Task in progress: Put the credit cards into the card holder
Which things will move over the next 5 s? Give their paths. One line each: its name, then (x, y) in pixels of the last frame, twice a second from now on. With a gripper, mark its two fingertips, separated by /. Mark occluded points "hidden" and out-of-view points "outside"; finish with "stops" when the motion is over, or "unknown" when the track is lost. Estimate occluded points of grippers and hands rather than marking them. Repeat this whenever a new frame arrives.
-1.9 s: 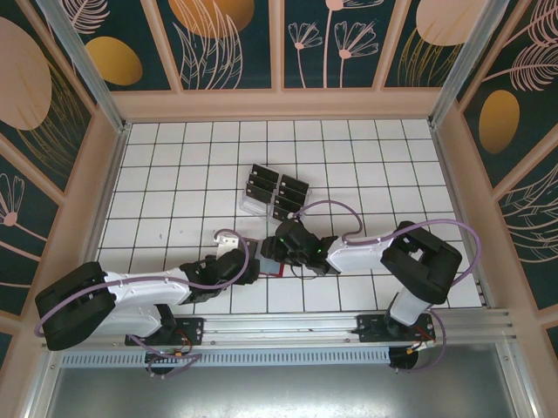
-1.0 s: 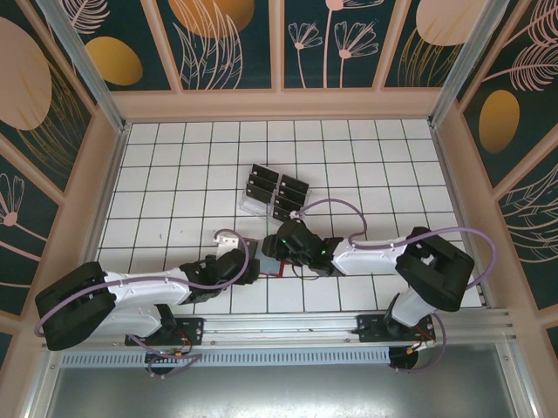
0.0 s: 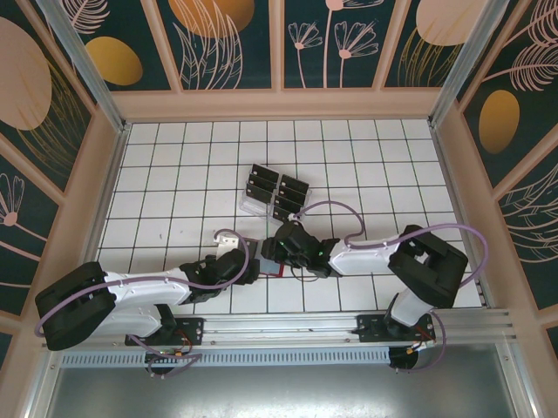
robot's left gripper: (225, 259)/(253, 262) (225, 259)/(253, 262) (225, 259)/(253, 262) (225, 259)/(253, 262) (225, 259)/(253, 262) (225, 259)/(253, 262) (225, 259)/(253, 261) (225, 258)/(253, 261) (225, 258)/(253, 261) (224, 259)/(253, 260) (205, 250)/(233, 243)
robot's right gripper: (266, 248)/(277, 251) (265, 249)/(277, 251) (264, 249)/(276, 252) (266, 246)/(277, 250) (264, 249)/(276, 252) (263, 244)/(274, 248) (267, 246)/(277, 249) (266, 246)/(276, 249) (265, 250)/(275, 252) (259, 249)/(269, 252) (240, 237)/(250, 240)

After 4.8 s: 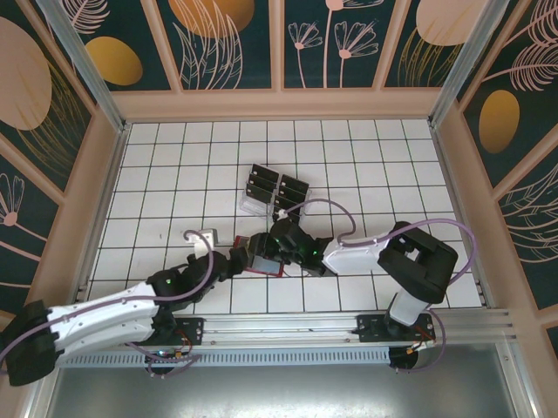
red card holder: (259, 256) (259, 256) (260, 255) (268, 253) (272, 251) stops
robot's left gripper: (212, 252)/(241, 249) (202, 246)/(231, 238) (204, 245)/(233, 238) (208, 242)/(239, 236) (210, 242)/(240, 236) (206, 220)/(234, 212) (213, 215)/(240, 208) stops
robot's right gripper: (251, 243)/(261, 246) (234, 242)/(244, 244) (237, 245)/(248, 247) (249, 259)/(260, 260) (260, 249)/(270, 248) (277, 188)/(289, 186) (274, 211)/(284, 205) (282, 214)/(290, 208) (284, 215)/(287, 212) (280, 216)/(281, 215) (281, 212)/(281, 211)

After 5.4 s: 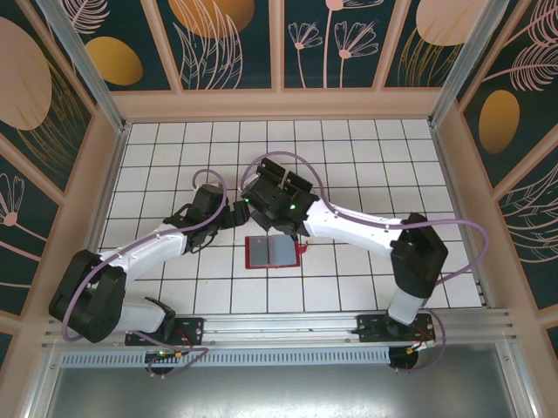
black credit card: hidden (278, 235) (282, 241) (284, 246) (282, 245) (279, 240) (278, 241) (277, 244) (278, 246) stops
robot's left gripper: (215, 215)/(242, 209) (211, 225)/(239, 220) (219, 246)/(247, 244) (222, 247)/(251, 247) stops
robot's right gripper: (268, 204)/(268, 204) (282, 233)/(282, 233) (279, 238)/(279, 238) (289, 244)/(289, 244) (288, 242)/(288, 242) (284, 237)/(284, 237) (287, 241)/(287, 241) (284, 241)/(284, 241) (282, 243)/(282, 243) (284, 247)/(284, 247) (285, 248)/(285, 248)

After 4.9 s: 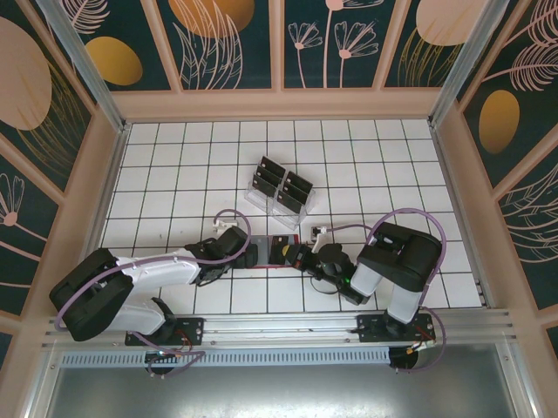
robot's left gripper: (221, 250)/(250, 251) (221, 250)/(250, 251) (220, 250)/(250, 251) (220, 251)/(250, 251) (220, 250)/(250, 251) (220, 250)/(250, 251) (221, 250)/(250, 250) (216, 240)/(246, 237) (204, 247)/(234, 244) (204, 252)/(234, 249) (204, 251)/(234, 249)
robot's right gripper: (285, 248)/(285, 248) (287, 247)/(287, 247) (284, 244)/(284, 244) (282, 246)/(282, 246) (281, 249)/(281, 249) (276, 249)/(276, 249) (272, 247)/(274, 249) (271, 234)/(279, 235) (273, 245)/(280, 245) stops

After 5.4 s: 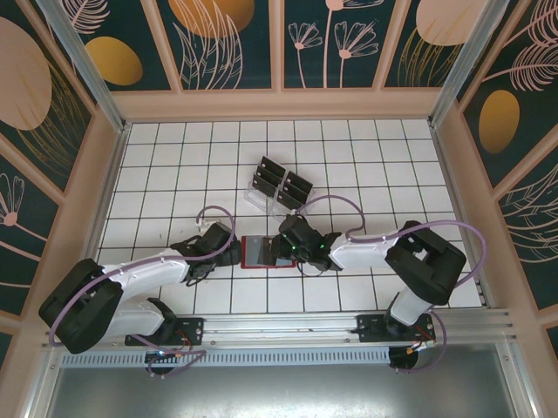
black credit card: (269, 251) (267, 252) (260, 251) (253, 254) (252, 254) (252, 254) (252, 254) (251, 254) (249, 255) (254, 256) (258, 256)
robot's right gripper: (275, 245)/(282, 246) (274, 245)/(277, 246) (268, 244)/(271, 244) (261, 248)/(264, 249) (254, 252)/(258, 252) (253, 246)/(260, 247) (257, 250)/(264, 250) (257, 253)/(263, 254) (254, 254)/(258, 255) (252, 255)/(262, 256) (262, 254)/(271, 255)

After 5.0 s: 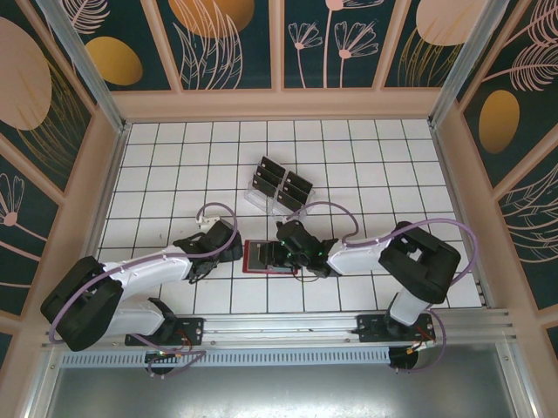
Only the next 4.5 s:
robot's left gripper: (203, 247)/(233, 243) (205, 249)/(235, 246) (206, 250)/(235, 247) (207, 247)/(237, 244) (217, 241)/(246, 239) (219, 240)/(247, 237) (220, 247)/(248, 246) (228, 254)/(256, 256) (235, 254)/(263, 257) (238, 254)/(267, 259)
robot's right gripper: (262, 254)/(271, 255) (264, 255)/(272, 256) (259, 253)/(266, 253) (261, 243)/(272, 243) (277, 246)/(288, 245) (274, 248)/(286, 247) (267, 245)/(278, 247) stops

